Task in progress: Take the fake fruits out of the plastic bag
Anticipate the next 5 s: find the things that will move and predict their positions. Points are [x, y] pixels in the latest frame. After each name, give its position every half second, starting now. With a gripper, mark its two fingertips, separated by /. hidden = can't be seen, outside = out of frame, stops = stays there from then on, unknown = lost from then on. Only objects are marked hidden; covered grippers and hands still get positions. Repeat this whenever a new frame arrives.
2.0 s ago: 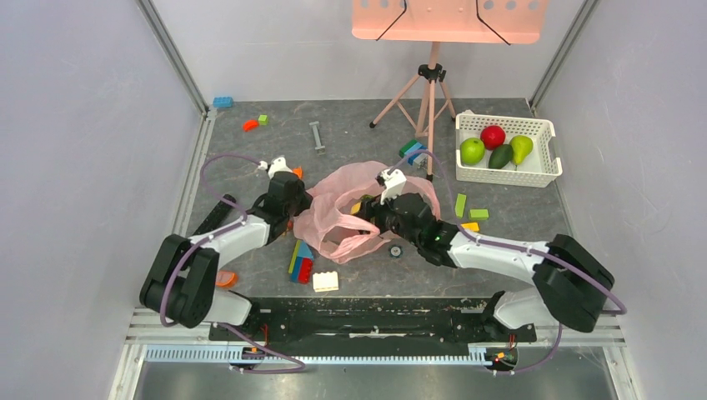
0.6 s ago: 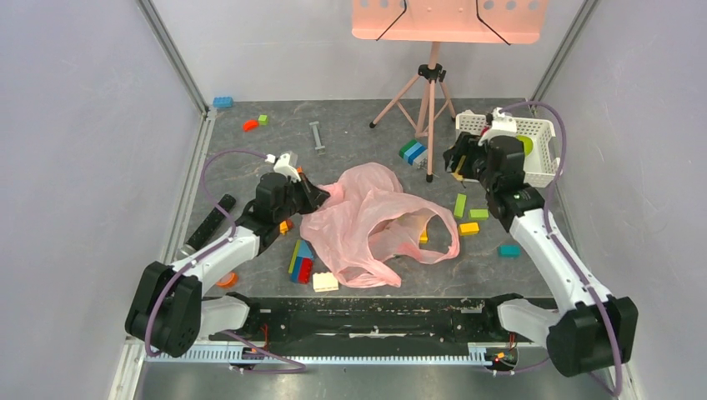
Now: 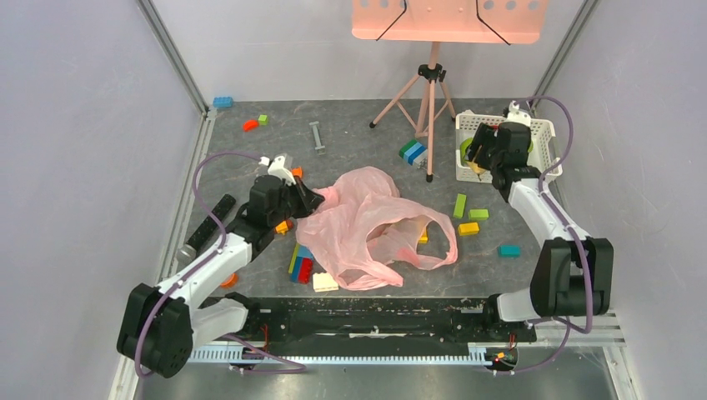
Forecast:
yellow fake lemon: [477, 164] [485, 132] [475, 127] [472, 132] stops
robot's left gripper: [323, 198]/[323, 198] [320, 199]/[320, 199] [320, 199]/[320, 199] [320, 200]/[320, 199] [320, 200]/[321, 199] [310, 199]/[326, 195] [291, 161]/[312, 158] [369, 233]/[384, 242] [407, 264]/[413, 268] [391, 235]/[396, 236] [369, 213]/[374, 215]
robot's right gripper: [470, 149]/[492, 156] [480, 117]/[499, 126] [471, 112]/[489, 120] [467, 114]/[491, 122] [478, 118]/[504, 128] [454, 164]/[480, 168] [421, 207]/[436, 202] [425, 221]/[437, 218] [429, 224]/[445, 222] [429, 239]/[439, 237] [424, 227]/[426, 226]

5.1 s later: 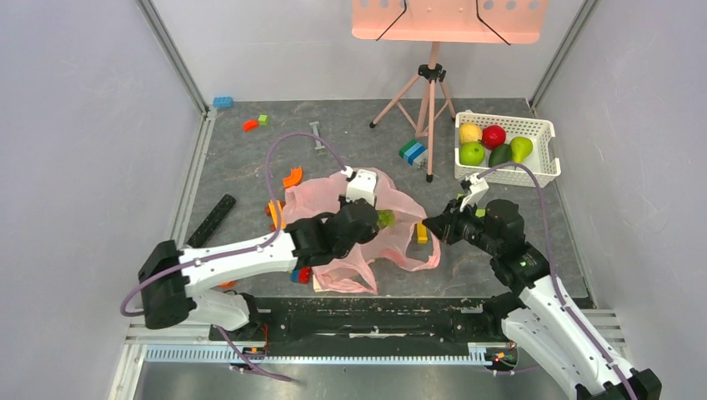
robot's left gripper: [367, 211]/[373, 212] [398, 238]/[400, 240] [383, 240]/[384, 240] [355, 222]/[355, 223] [353, 217]/[354, 217] [353, 213]/[354, 213] [358, 210]/[358, 210] [356, 206]/[357, 206] stops
robot's right gripper: [422, 221]/[424, 221] [410, 218]/[412, 217] [415, 219]/[416, 218] [417, 224]/[432, 217] [422, 200]/[436, 191] [366, 251]/[373, 242] [366, 245]/[371, 242] [374, 223]/[380, 221] [375, 218]/[381, 215] [369, 206]/[378, 203] [371, 204]/[379, 201]

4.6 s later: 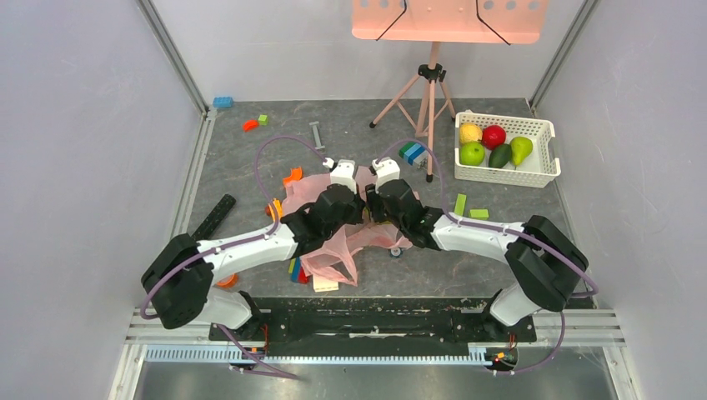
robot's left gripper: [362, 202]/[363, 202] [360, 202]/[360, 202] [356, 203]/[357, 203] [354, 204]/[354, 204] [349, 205]/[349, 205] [346, 204]/[349, 205] [346, 202]/[350, 203] [346, 202]/[350, 203] [345, 202]/[350, 203] [344, 202]/[348, 202] [337, 200]/[351, 202]

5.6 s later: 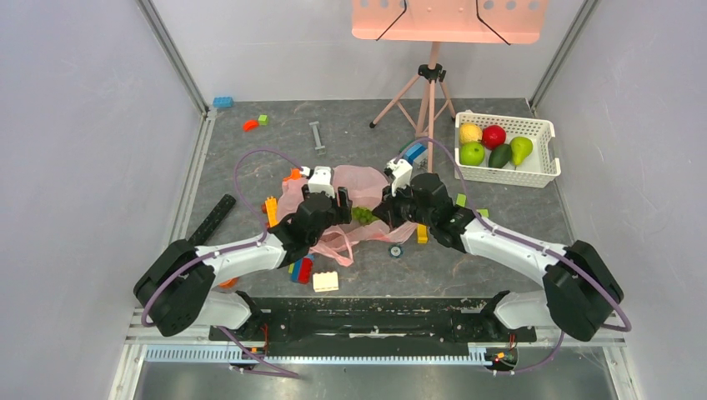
pink plastic bag: [345, 209] [344, 207] [344, 205] [343, 203] [342, 206] [342, 209] [341, 210] [340, 213] [338, 216] [338, 219] [340, 222]
green fake grapes: [363, 215] [361, 222] [361, 222] [360, 217] [359, 225] [361, 227] [360, 228] [359, 234] [357, 240] [357, 244] [359, 247]
robot's left gripper: [329, 199]/[350, 201] [324, 197]/[348, 198] [321, 196]/[346, 196] [320, 196]/[346, 196] [310, 193]/[337, 192] [316, 200]/[340, 205] [339, 212]/[356, 230] [344, 215]/[358, 239] [350, 216]/[361, 238] [356, 222]/[364, 240] [360, 226]/[363, 234]
robot's right gripper: [373, 212]/[373, 212] [366, 221]/[366, 221] [358, 208]/[358, 208] [355, 180]/[355, 180] [363, 199]/[363, 199] [361, 200]/[361, 200] [360, 202]/[360, 202] [359, 210]/[359, 210] [359, 219]/[359, 219] stops

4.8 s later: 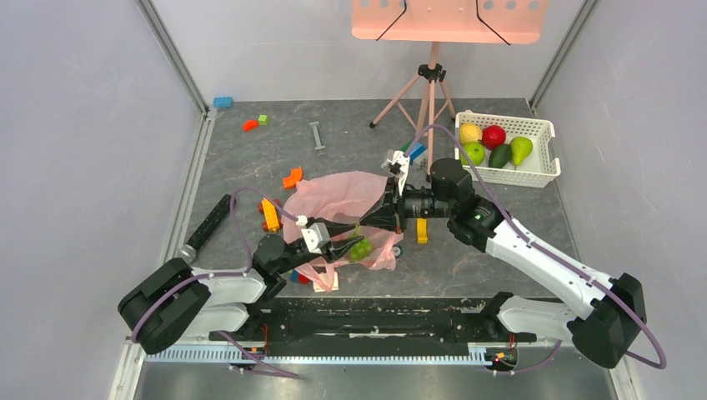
pink plastic bag: [339, 222] [341, 222] [343, 222] [344, 224] [348, 231] [349, 232] [354, 236] stops
green fake grapes: [359, 248] [359, 244] [357, 236] [357, 213] [370, 171] [427, 151] [466, 129] [482, 134] [478, 144] [489, 159] [487, 158]
robot's left gripper: [359, 225]/[364, 235] [363, 231]/[363, 231] [361, 222]/[361, 222] [357, 199]/[357, 199] [375, 146]/[375, 146] [436, 123]/[436, 123] [480, 102]/[480, 102] [493, 110]/[493, 110] [487, 121]/[487, 122] [476, 116]/[496, 132] [474, 112]/[496, 129]
robot's right gripper: [360, 221]/[360, 221] [360, 222]/[360, 222] [368, 215]/[376, 199] [388, 218]/[402, 208] [397, 244]/[411, 237] [400, 249]/[413, 245] [405, 259]/[417, 255] [407, 268]/[419, 265] stops

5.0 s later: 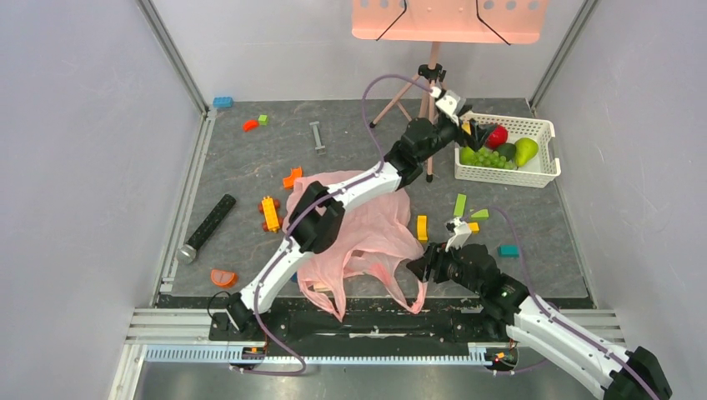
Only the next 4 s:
pink plastic bag: [353, 236] [350, 233] [353, 230] [353, 228] [350, 221] [348, 203] [348, 188] [358, 186] [358, 186]
robot's left gripper: [474, 107]/[497, 125] [447, 81]/[476, 99] [360, 154]/[390, 167] [300, 205]/[330, 211] [279, 210]/[309, 213] [274, 212]/[304, 213] [271, 211]/[301, 212] [277, 222]/[309, 223] [269, 225]/[302, 224]
robot's right gripper: [406, 265]/[421, 262] [404, 250]/[424, 243] [412, 225]/[441, 215] [399, 233]/[427, 220] [392, 241]/[394, 240] [377, 178]/[377, 178] [374, 201]/[398, 185] [413, 181]/[444, 172] [445, 201]/[471, 202]

